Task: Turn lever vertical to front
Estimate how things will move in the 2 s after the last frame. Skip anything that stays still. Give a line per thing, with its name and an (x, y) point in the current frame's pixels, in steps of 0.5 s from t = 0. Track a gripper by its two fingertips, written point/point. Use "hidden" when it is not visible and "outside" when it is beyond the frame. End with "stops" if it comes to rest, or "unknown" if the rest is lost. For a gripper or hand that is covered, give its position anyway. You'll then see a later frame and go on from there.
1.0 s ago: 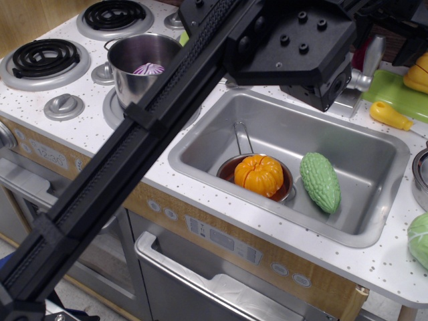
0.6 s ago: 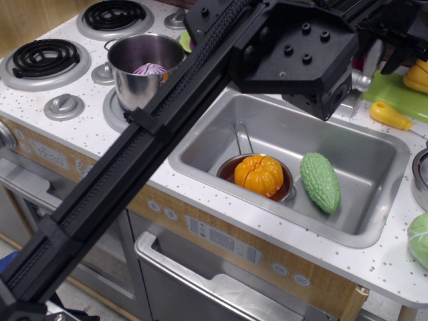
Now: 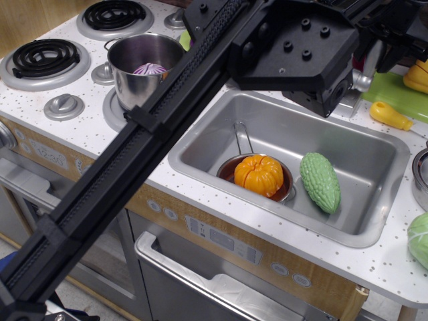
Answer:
silver faucet lever: (370, 64) (366, 73) (361, 82) (357, 92) (354, 97)
black robot gripper: (357, 60)/(381, 72) (348, 76)/(371, 88) (342, 90)/(365, 101) (337, 104)/(361, 113) (336, 112)/(358, 120)

